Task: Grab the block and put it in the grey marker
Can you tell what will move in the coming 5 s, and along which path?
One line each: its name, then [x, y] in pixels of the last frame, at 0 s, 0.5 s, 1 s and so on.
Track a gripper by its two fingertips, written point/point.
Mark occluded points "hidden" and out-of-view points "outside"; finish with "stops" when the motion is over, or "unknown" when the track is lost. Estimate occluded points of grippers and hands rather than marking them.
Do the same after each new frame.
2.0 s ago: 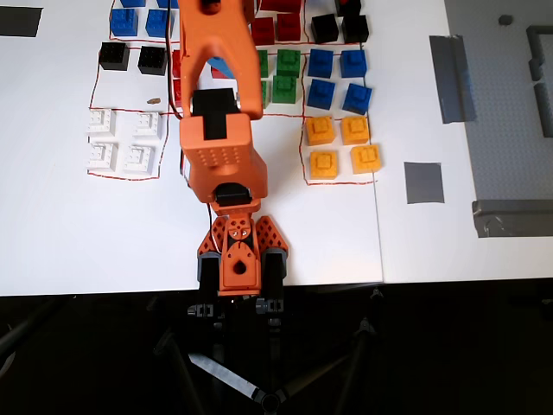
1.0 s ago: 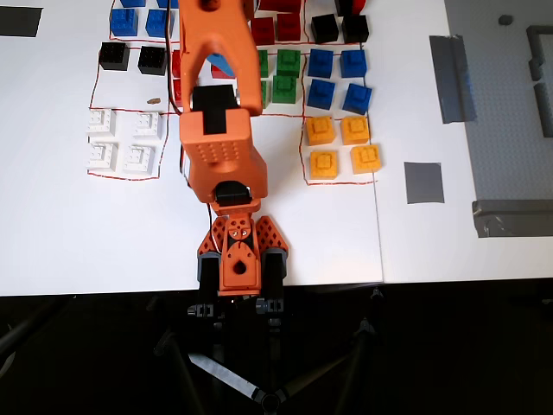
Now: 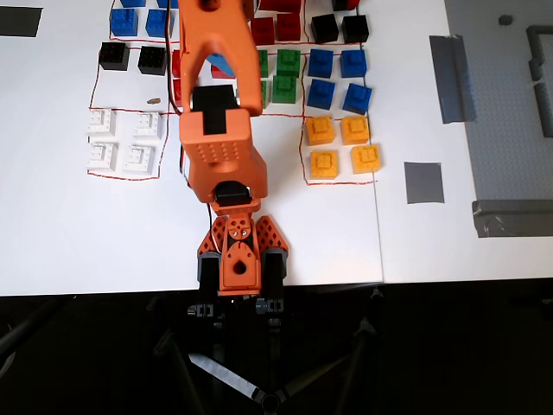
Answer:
orange robot gripper: [207, 16]/[239, 14] [143, 23]/[171, 11] [98, 35]/[126, 15] [67, 50]/[95, 24] [68, 51]/[96, 25] [80, 57]/[108, 32] [97, 64]/[125, 42] [102, 66]/[129, 46] [103, 65]/[127, 47] [104, 64]/[125, 48] [135, 49]/[157, 37]

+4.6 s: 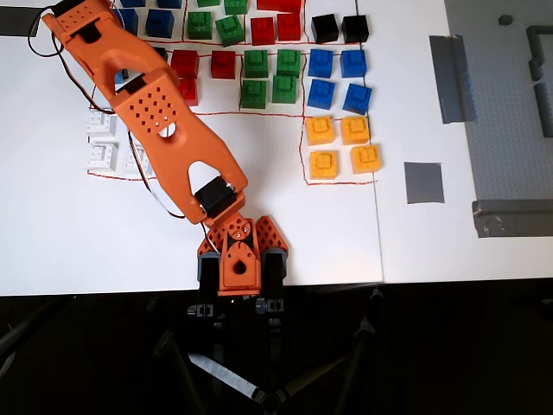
orange robot gripper: [104, 64]/[124, 48] [143, 45]/[166, 34] [183, 25]/[207, 19] [270, 61]/[288, 65] [369, 109]/[380, 125] [428, 147]/[434, 170] [424, 163]/[430, 188] [419, 156]/[426, 183] [414, 122]/[424, 151] [388, 85]/[404, 112] [280, 36]/[309, 45]

